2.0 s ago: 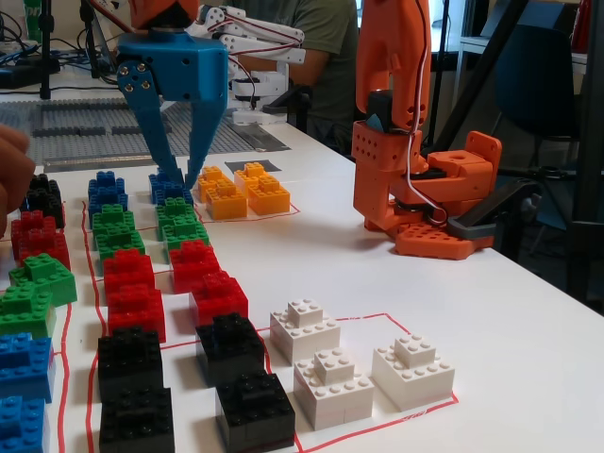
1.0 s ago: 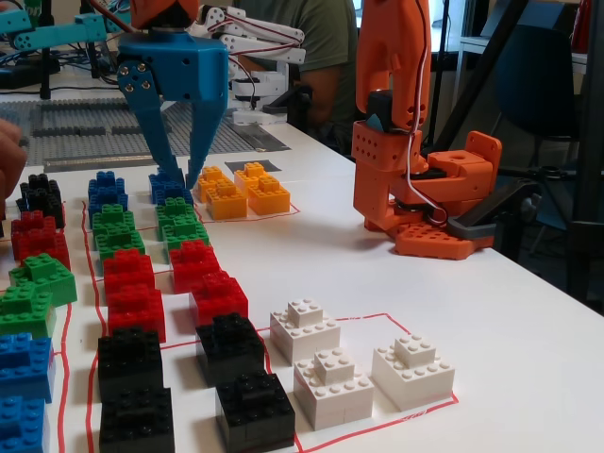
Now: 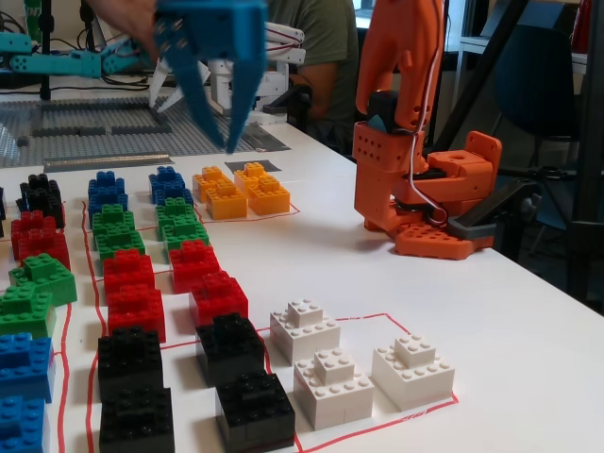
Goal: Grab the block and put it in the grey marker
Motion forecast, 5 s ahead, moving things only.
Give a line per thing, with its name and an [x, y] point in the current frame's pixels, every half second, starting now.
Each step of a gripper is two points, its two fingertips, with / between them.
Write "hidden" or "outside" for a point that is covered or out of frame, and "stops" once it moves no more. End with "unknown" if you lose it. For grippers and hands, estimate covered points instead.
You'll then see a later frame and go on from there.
white lego block: [412, 373] [412, 373] [412, 373] [412, 373] [412, 373] [412, 373] [412, 373] [417, 372] [424, 374] [415, 332] [342, 231]
gripper: [232, 157]/[232, 157] [305, 166]/[305, 166] [397, 219]/[397, 219] [444, 284]/[426, 285] [458, 320]/[403, 325] [455, 337]/[392, 346] [455, 358]/[393, 368] [453, 369]/[395, 379] [456, 381]/[420, 388] [454, 334]/[425, 345] [351, 220]/[331, 232]

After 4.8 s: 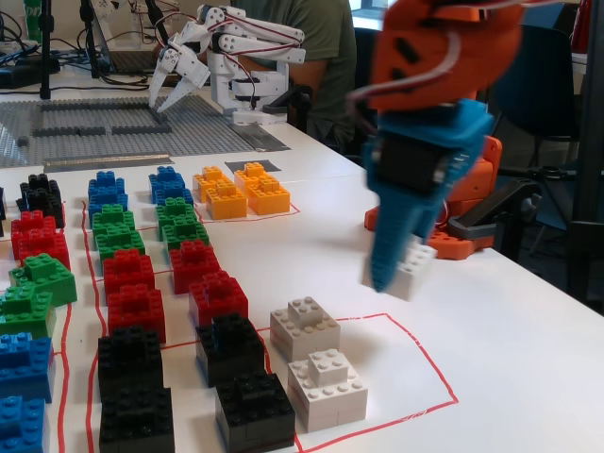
white lego block: [400, 266] [255, 177] [248, 158] [241, 138] [243, 136] [246, 141] [254, 145] [265, 150] [263, 153] stops
gripper: [415, 266]/[395, 280] [271, 187]/[249, 196] [231, 150]/[207, 155] [240, 137]/[218, 138] [263, 144]/[244, 144] [256, 153]/[238, 154] [271, 149]/[253, 149] [277, 157]/[258, 158] [276, 157]/[248, 159] [278, 135]/[254, 137] [244, 132]/[244, 132]

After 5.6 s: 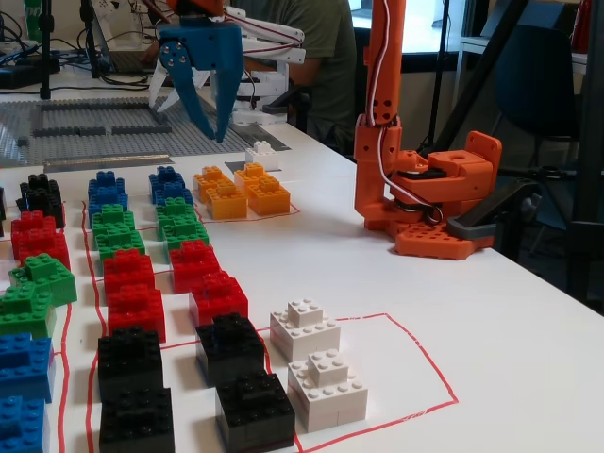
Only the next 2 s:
gripper: [219, 146]/[219, 146] [230, 157]/[230, 157] [236, 161]/[236, 161] [220, 172]/[220, 172] [213, 179]/[213, 179]

